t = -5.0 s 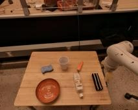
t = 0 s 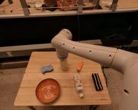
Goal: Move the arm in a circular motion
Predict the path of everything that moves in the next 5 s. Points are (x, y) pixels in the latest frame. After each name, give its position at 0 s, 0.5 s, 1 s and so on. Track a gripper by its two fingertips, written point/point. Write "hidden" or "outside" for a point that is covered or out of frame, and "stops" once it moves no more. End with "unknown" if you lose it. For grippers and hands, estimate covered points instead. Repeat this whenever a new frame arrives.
robot's right gripper: (64, 68)/(58, 54) (66, 68)/(61, 55) (71, 69)/(66, 55) (74, 69)/(70, 55) (80, 69)/(76, 55) (84, 73)/(81, 58) (88, 74)/(84, 59) (83, 76)/(79, 61) (79, 76)/(76, 61) (77, 76)/(74, 61) (75, 77)/(72, 62)

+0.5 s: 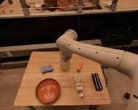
robot's right gripper: (66, 68)/(61, 55) (71, 69)/(66, 55) (74, 69)/(70, 55) (80, 69)/(76, 55) (84, 73)/(81, 58) (88, 74)/(84, 59) (83, 76)/(79, 61) (79, 76)/(76, 61) (77, 76)/(74, 61) (75, 77)/(72, 62) (75, 77)/(72, 62)

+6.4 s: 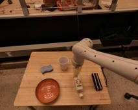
robot's right gripper: (74, 75)/(72, 61) (78, 69)/(74, 55) (83, 69)/(80, 56) (88, 71)/(87, 58) (90, 75)/(88, 61) (86, 79)/(85, 64) (77, 78)/(76, 63) (74, 72)/(71, 58) (72, 66)/(68, 53) (73, 62)/(70, 50) (74, 60)/(72, 48)

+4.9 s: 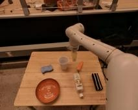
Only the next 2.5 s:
robot's right gripper: (73, 60)/(71, 49) (79, 59)/(77, 48) (88, 64)/(88, 52) (89, 68)/(89, 55) (90, 71)/(90, 57) (94, 77)/(95, 63)

